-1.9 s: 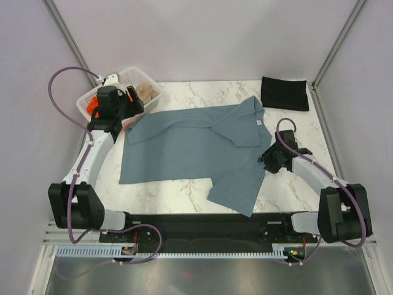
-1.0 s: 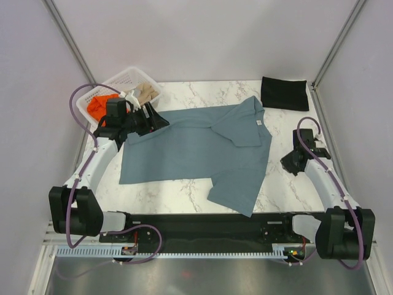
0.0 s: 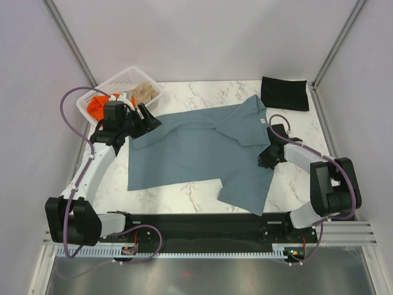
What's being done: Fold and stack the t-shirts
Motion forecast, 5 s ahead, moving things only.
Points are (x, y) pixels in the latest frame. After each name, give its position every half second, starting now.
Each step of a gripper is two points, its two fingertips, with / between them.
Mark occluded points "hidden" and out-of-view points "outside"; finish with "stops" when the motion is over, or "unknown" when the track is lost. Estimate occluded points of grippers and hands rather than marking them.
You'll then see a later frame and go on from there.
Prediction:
blue-grey t-shirt: (208, 152) (232, 167) stops
robot's left gripper: (148, 129)/(160, 123) (148, 127)/(159, 122) (148, 145)/(156, 139) (151, 153)/(158, 146) (154, 152)/(161, 145) (152, 146)/(159, 139) (155, 144)/(158, 141) (148, 137)/(154, 130) (155, 146)/(160, 139) (163, 160)/(169, 153) (161, 163)/(167, 157)
robot's right gripper: (261, 167)/(261, 167) (293, 188)/(293, 188) (286, 147)/(286, 147) (272, 143)/(275, 146) (270, 141)/(274, 144) (267, 145)/(270, 147) (265, 144)/(269, 147) (278, 145)/(283, 150) (291, 149)/(295, 154) (293, 155)/(297, 159) (299, 160)/(302, 164)

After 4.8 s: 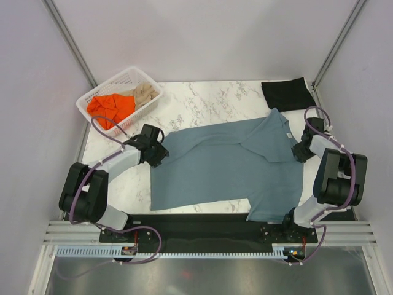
robot's left gripper: (161, 162)/(167, 155) (161, 159)/(167, 152) (159, 153)/(167, 145) (159, 150)/(166, 142) (159, 150)/(166, 142) (159, 151)/(166, 143) (159, 151)/(166, 143) (159, 151)/(166, 143) (159, 151)/(166, 143) (159, 151)/(167, 143) (162, 154)/(166, 149)
robot's right gripper: (296, 156)/(299, 160) (301, 166)/(303, 170) (297, 161)/(300, 166) (295, 161)/(297, 165) (296, 160)/(298, 164) (295, 156)/(297, 159) (294, 156)/(297, 160) (294, 158)/(297, 163) (295, 159)/(297, 163) (296, 161)/(296, 161) (295, 155)/(295, 155)

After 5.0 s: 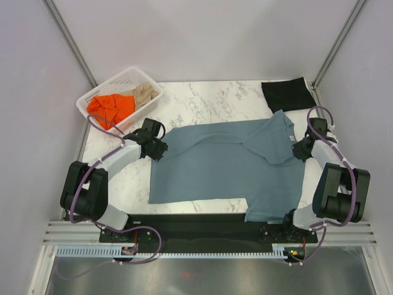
blue-grey t-shirt: (233, 165) (233, 165) (233, 165) (233, 165) (233, 165) (233, 164) (232, 163) (231, 156) (230, 153) stops
robot's left gripper: (162, 155)/(165, 150) (158, 164)/(160, 158) (159, 161)/(161, 155) (158, 163)/(159, 157) (158, 160)/(159, 157) (159, 154)/(159, 154) (156, 122)/(156, 122) (153, 106)/(153, 106) (156, 96)/(156, 96) (152, 102)/(152, 102) (151, 100)/(151, 100)
robot's right gripper: (295, 154)/(295, 154) (293, 152)/(293, 152) (292, 151)/(292, 151) (291, 151)/(291, 151) (292, 151)/(292, 151) (292, 147)/(292, 147) (296, 110)/(296, 110) (297, 84)/(297, 84) (293, 78)/(293, 78) (296, 83)/(296, 83) (295, 73)/(295, 73)

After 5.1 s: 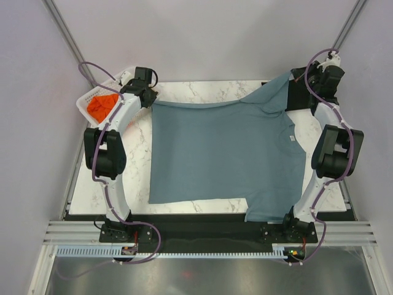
blue-grey t-shirt: (230, 152) (230, 154) (231, 159) (232, 162) (232, 162) stops
robot's left gripper: (152, 100)/(152, 100) (152, 103)/(152, 103) (150, 115)/(150, 115) (154, 136)/(154, 136) (152, 136)/(152, 136) (151, 137)/(151, 137) (150, 143)/(150, 143) (150, 143)/(150, 143) (151, 146)/(151, 146) (149, 149)/(153, 146) (166, 127)/(171, 125)
robot's right gripper: (293, 71)/(293, 71) (294, 81)/(294, 81) (299, 101)/(299, 101) (299, 124)/(299, 124) (297, 130)/(297, 130) (297, 132)/(297, 132) (298, 138)/(298, 138) (299, 138)/(299, 138) (300, 148)/(300, 148) (301, 154)/(302, 155) (296, 143)/(301, 148)

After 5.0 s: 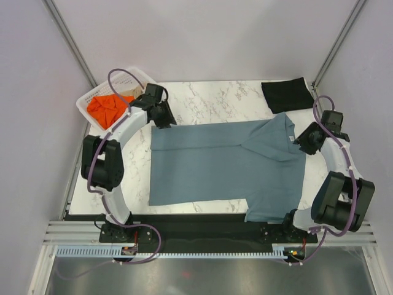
robot's left gripper: (171, 126)/(176, 123) (185, 131)/(190, 129) stops
robot's right gripper: (295, 143)/(300, 148) (294, 153)/(299, 161) (298, 151)/(301, 160) (295, 152)/(297, 161) (298, 155)/(298, 155) (301, 163)/(301, 163) (301, 167)/(302, 172) (283, 127)/(295, 135) (285, 122)/(295, 127) (289, 127)/(289, 127) (293, 116)/(293, 116)

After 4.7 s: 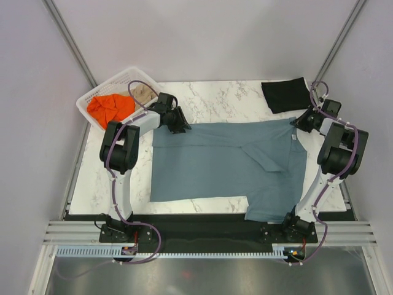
robot's left gripper: (185, 132)/(190, 129) (185, 131)/(190, 128) (184, 128)/(191, 124) (196, 140)/(204, 137) (191, 142)/(198, 139) (188, 138)/(195, 135) (186, 137)/(192, 133) stops
robot's right gripper: (292, 123)/(292, 123) (292, 117)/(292, 117) (301, 115)/(304, 119) (266, 137)/(274, 141) (262, 153)/(274, 163) (259, 153)/(271, 164) (251, 154)/(263, 163) (252, 150)/(265, 159) (252, 149)/(267, 158) (245, 145)/(258, 152) (254, 141)/(265, 151)

